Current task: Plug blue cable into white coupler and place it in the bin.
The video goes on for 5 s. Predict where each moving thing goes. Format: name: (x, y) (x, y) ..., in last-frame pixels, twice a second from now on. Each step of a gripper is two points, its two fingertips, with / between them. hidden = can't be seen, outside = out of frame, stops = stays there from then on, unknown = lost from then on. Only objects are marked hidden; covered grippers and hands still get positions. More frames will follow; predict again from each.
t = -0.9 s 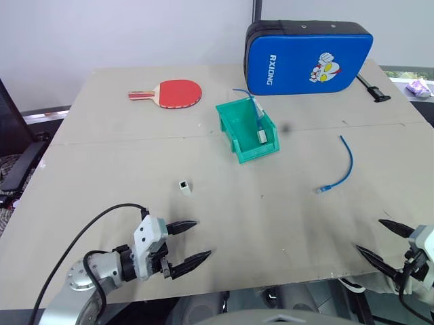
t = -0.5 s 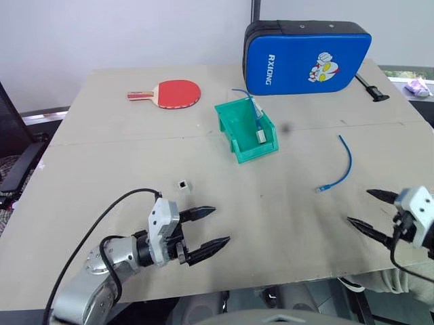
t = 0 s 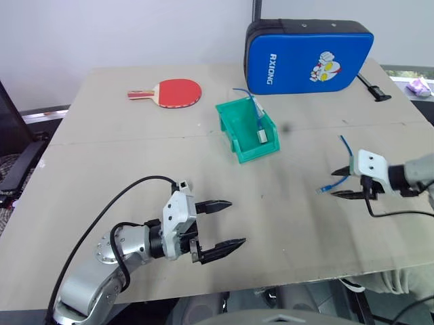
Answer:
blue network cable: (344, 170) (320, 178) (306, 183) (304, 184) (298, 182) (301, 180) (303, 169) (301, 170) (306, 171) (310, 166) (305, 161)
white coupler: (184, 188) (184, 188) hidden (191, 185) hidden hidden hidden hidden hidden (186, 187) (194, 187)
left gripper: (233, 203)/(246, 240) (221, 205)/(236, 237) (224, 195)/(238, 225) (247, 181)/(259, 209) (259, 182)/(266, 205) (269, 191)/(271, 195) (270, 180)/(269, 184) (271, 182)/(270, 185) (271, 186)/(272, 189) (217, 179)/(224, 191) (190, 178)/(200, 193)
right gripper: (330, 174)/(330, 194) (297, 185)/(295, 195) (280, 181)/(279, 203) (312, 186)/(305, 222) (342, 207)/(322, 241) (328, 203)/(304, 226) (287, 179)/(274, 190) (278, 175)/(270, 184) (274, 178)/(270, 183) (278, 173)/(274, 177) (275, 171)/(272, 175)

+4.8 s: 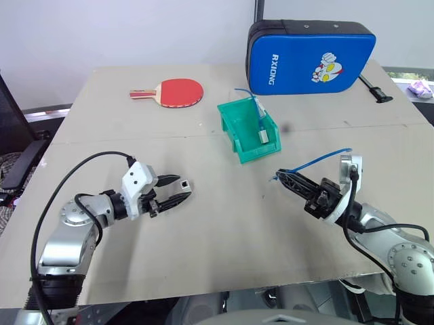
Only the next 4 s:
blue network cable: (311, 163) (297, 157) (284, 151) (272, 148) (261, 147) (250, 145) (262, 137) (275, 119) (260, 110)
white coupler: (186, 187) (206, 188) (226, 188) (241, 189) (242, 190) (243, 191) (246, 182) (249, 159) (245, 144)
left gripper: (181, 177)/(192, 192) (204, 181)/(212, 194) (227, 184)/(233, 196) (245, 188)/(249, 197) (245, 188)/(250, 197) (245, 189)/(251, 198) (234, 186)/(243, 199) (210, 175)/(227, 193) (202, 166)/(222, 182)
right gripper: (279, 169)/(275, 173) (269, 173)/(266, 177) (258, 176)/(256, 182) (249, 181)/(248, 187) (245, 181)/(244, 187) (240, 182)/(241, 188) (245, 172)/(245, 178) (252, 141)/(250, 146) (248, 120)/(245, 123)

